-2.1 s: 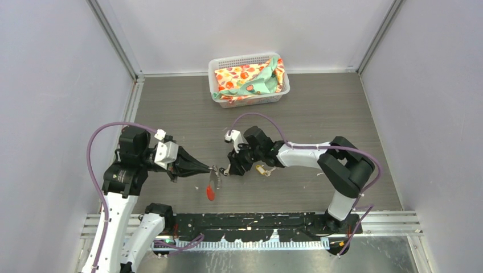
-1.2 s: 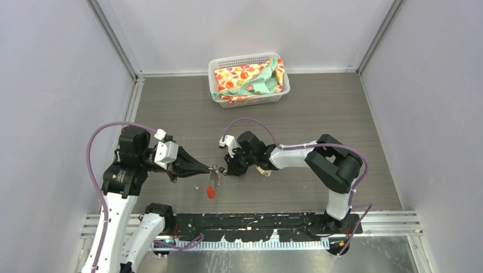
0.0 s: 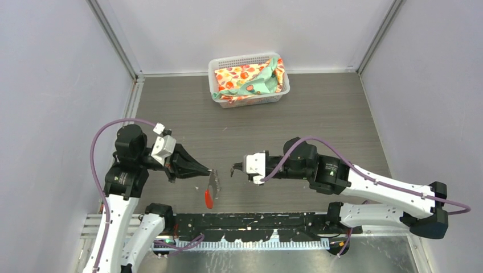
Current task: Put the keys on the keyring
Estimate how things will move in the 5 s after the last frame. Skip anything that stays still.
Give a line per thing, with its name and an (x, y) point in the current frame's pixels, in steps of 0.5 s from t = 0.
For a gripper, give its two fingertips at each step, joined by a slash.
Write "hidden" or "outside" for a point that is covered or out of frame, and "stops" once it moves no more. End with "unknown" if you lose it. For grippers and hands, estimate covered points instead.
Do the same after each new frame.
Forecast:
black-headed key: (233, 170) (222, 172) (220, 174) (218, 175) (218, 174) (217, 173) (216, 172) (215, 172) (214, 171) (220, 171) (219, 173)
robot's right gripper: (234, 165)/(234, 165) (219, 172)/(219, 172) (216, 177)/(216, 177) (216, 175)/(216, 175) (217, 173)/(217, 173) (215, 172)/(215, 172) (214, 172)/(214, 172) (214, 172)/(214, 172) (213, 172)/(213, 172) (220, 171)/(220, 171) (218, 173)/(218, 173)

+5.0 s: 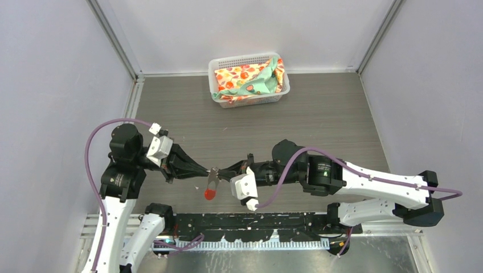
black-headed key: (219, 173) (217, 173) (216, 173) (216, 172) (216, 171) (215, 170) (214, 169) (212, 168) (210, 167) stops
robot's right gripper: (217, 173)/(217, 173) (215, 173)/(215, 173) (215, 173)/(215, 173) (214, 173)/(214, 173) (213, 171)/(213, 171) (214, 171)/(214, 171) (213, 170)/(213, 170) (211, 168)/(211, 168) (209, 167)/(209, 167) (205, 167)/(205, 167) (204, 165)/(204, 165)

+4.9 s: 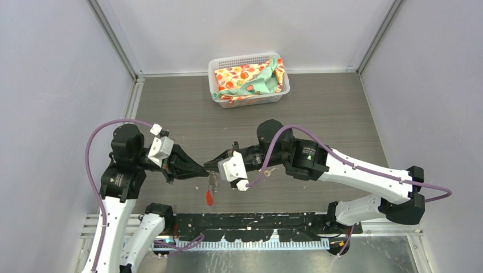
metal keyring holder with red handle: (212, 188) (212, 184) (214, 168) (215, 156) (212, 158) stops
black-headed key: (208, 167) (209, 165) (209, 151) (207, 139) (205, 136) (204, 136) stops
robot's left gripper: (209, 171)/(209, 172) (208, 170)/(208, 171) (210, 150)/(210, 150) (207, 140)/(207, 141) (206, 139)/(206, 139) stops
robot's right gripper: (204, 166)/(204, 166) (208, 155)/(208, 153) (224, 149)/(224, 141) (219, 157)/(219, 152) (212, 152)/(212, 146) (207, 149)/(207, 144) (212, 145)/(212, 137) (209, 147)/(208, 138) (209, 145)/(208, 136) (210, 143)/(210, 135) (206, 141)/(205, 136)

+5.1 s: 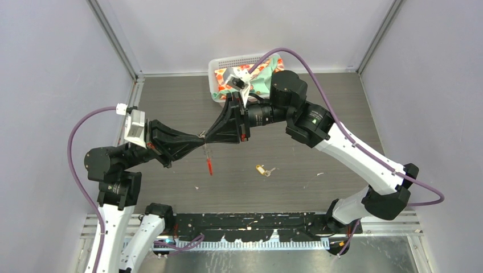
metal keyring holder with red handle: (208, 156) (209, 158) (219, 164) (219, 168) (218, 172) (219, 174) (218, 174) (218, 175) (217, 174) (214, 170) (216, 165)
black-headed key: (202, 134) (203, 134) (211, 146) (211, 152) (211, 157) (210, 159) (210, 160) (209, 161) (209, 162) (209, 163) (212, 156)
robot's left gripper: (204, 137)/(204, 137) (205, 136)/(205, 138) (199, 148)/(201, 153) (204, 144)/(205, 155) (206, 154)/(206, 160) (205, 149)/(206, 159) (205, 149)/(206, 160) (206, 155)/(206, 160) (207, 159)/(207, 159) (207, 160)/(207, 162) (204, 140)/(208, 161)
robot's right gripper: (205, 140)/(205, 137) (205, 138)/(205, 138) (214, 143)/(214, 143) (215, 153)/(215, 153) (213, 154)/(213, 154) (213, 155)/(213, 155) (213, 158)/(213, 158) (212, 158)/(212, 158) (210, 155)/(210, 155) (210, 151)/(210, 151) (215, 147)/(215, 147)

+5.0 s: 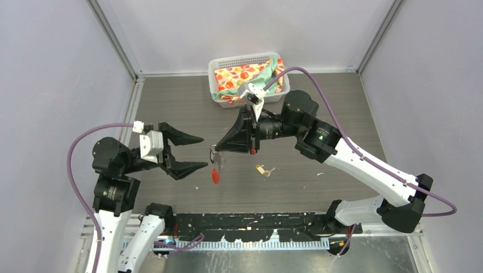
robot's left gripper: (204, 139)/(208, 161) (211, 141)/(211, 151) (211, 146)/(210, 151) (212, 145)/(212, 147) (212, 146)/(212, 147) (212, 147)/(212, 147) (220, 153)/(220, 154) (220, 157)/(220, 158) (221, 155)/(221, 156) (220, 153)/(220, 154) (219, 149)/(219, 157)
robot's right gripper: (216, 147)/(216, 147) (215, 145)/(215, 145) (214, 146)/(214, 146) (214, 149)/(214, 149) (214, 146)/(214, 146) (224, 148)/(224, 133) (223, 157)/(224, 145) (222, 156)/(223, 147) (221, 158)/(222, 150) (221, 154)/(221, 154) (222, 149)/(222, 149)

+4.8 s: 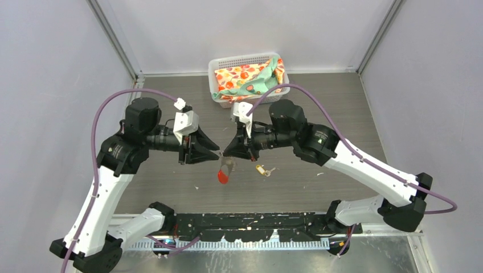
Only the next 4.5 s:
metal keyring holder with red handle: (226, 168) (220, 160) (225, 162) (230, 165) (232, 165) (229, 165) (226, 165) (223, 165) (229, 158) (218, 163)
robot's left gripper: (220, 150)/(220, 157) (219, 147)/(219, 153) (214, 145)/(215, 153) (220, 142)/(221, 150) (220, 150)/(220, 150) (220, 149)/(220, 149) (220, 149)/(220, 150) (219, 148)/(219, 153) (215, 144)/(216, 160) (215, 137)/(218, 151)
robot's right gripper: (224, 153)/(224, 153) (220, 145)/(220, 145) (223, 145)/(223, 145) (221, 148)/(221, 148) (221, 148)/(221, 145) (222, 150)/(222, 144) (220, 149)/(220, 147) (219, 149)/(219, 149) (226, 144)/(226, 144) (222, 142)/(222, 142)

